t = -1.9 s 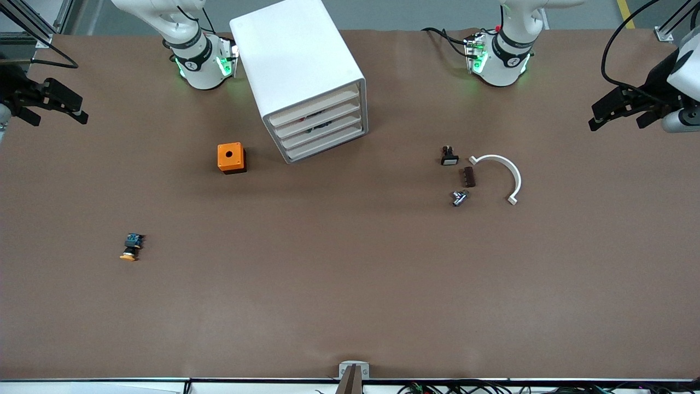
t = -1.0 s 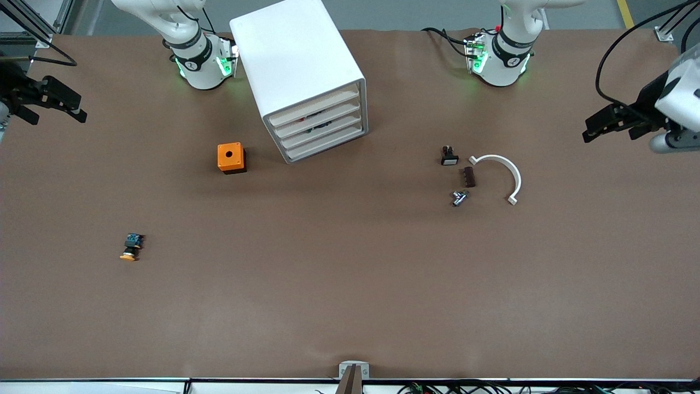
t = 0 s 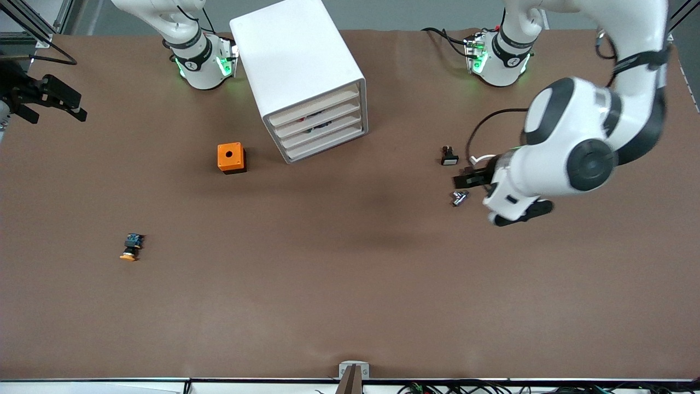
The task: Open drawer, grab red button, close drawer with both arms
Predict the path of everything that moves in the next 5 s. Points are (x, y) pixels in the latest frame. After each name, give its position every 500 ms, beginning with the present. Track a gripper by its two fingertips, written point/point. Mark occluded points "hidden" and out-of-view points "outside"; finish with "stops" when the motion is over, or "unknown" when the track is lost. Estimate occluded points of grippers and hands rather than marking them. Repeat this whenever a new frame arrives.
white drawer: (303, 88) (303, 88) (303, 88) (303, 88) (303, 88) (303, 88) (304, 89) (306, 95) (313, 108) (320, 122) (324, 131)
red push button: hidden hidden hidden hidden hidden hidden hidden (316, 120) (323, 129) (330, 144) (334, 153)
robot's left gripper: (457, 180)/(491, 170) (390, 184)/(411, 159) (361, 173)/(368, 144) (346, 150)/(345, 130) (342, 124)/(342, 109) (340, 114)/(340, 107) (339, 110)/(339, 106) (342, 115)/(342, 113) (352, 130)/(352, 127) (359, 142)/(359, 139) (363, 150)/(363, 147)
robot's right gripper: (40, 120)/(84, 118) (38, 118)/(82, 116) (39, 118)/(83, 116) (39, 118)/(83, 116) (57, 141)/(98, 140) (67, 160)/(105, 161) (129, 150)/(162, 167) (213, 143)/(240, 167) (266, 143)/(289, 169) (302, 134)/(323, 159) (323, 130)/(343, 153)

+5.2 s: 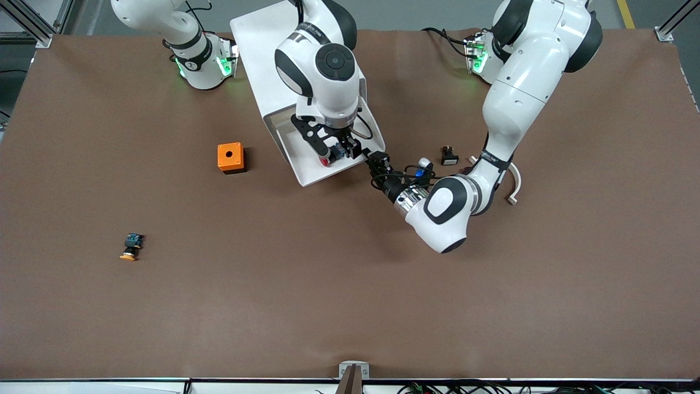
white drawer: (325, 132) (325, 132) (325, 132) (325, 132) (325, 132) (325, 132) (325, 132) (325, 132) (323, 129) (316, 117) (307, 98)
red push button: (335, 154) (335, 154) (336, 153) (336, 153) (330, 155) (311, 165) (223, 212) (174, 234) (159, 240) stops
robot's left gripper: (363, 154)/(363, 150) (365, 172)/(367, 152) (374, 188)/(384, 161) (389, 214)/(405, 186) (392, 218)/(413, 193) (383, 225)/(408, 204) (369, 222)/(396, 205) (345, 201)/(373, 186) (331, 181)/(359, 169) (322, 168)/(350, 156) (309, 149)/(337, 138)
robot's right gripper: (328, 131)/(349, 153) (331, 134)/(351, 157) (329, 137)/(348, 159) (329, 140)/(346, 159) (336, 145)/(344, 155) (308, 152)/(319, 162) (219, 197)/(234, 201) (172, 222)/(186, 223) (157, 231)/(170, 233) stops

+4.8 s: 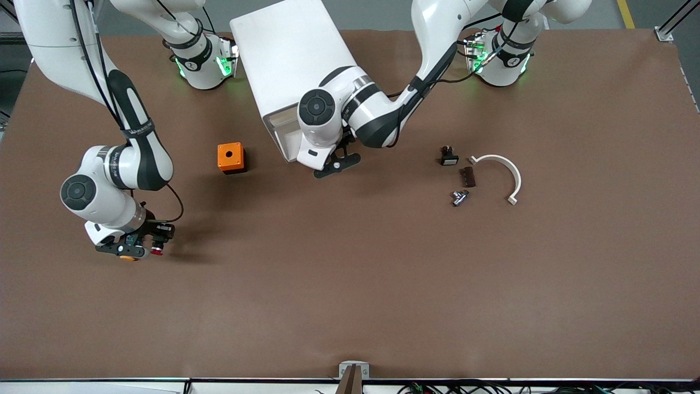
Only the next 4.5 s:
white drawer: (311, 105) (303, 89) stops
robot's left gripper: (314, 156)/(341, 145) (303, 138)/(330, 127) (301, 134)/(328, 122) (315, 164)/(343, 149) (398, 173)/(432, 157) (483, 164)/(523, 154) (541, 154)/(582, 150) (580, 140)/(622, 140) (586, 136)/(629, 135) (599, 115)/(643, 114)
robot's right gripper: (157, 234)/(169, 236) (158, 237)/(171, 239) (160, 238)/(174, 240) (147, 239)/(176, 242) (126, 228)/(159, 229) (94, 194)/(131, 194) (70, 171)/(110, 171) (62, 169)/(103, 170) (40, 171)/(84, 170) (26, 161)/(70, 161)

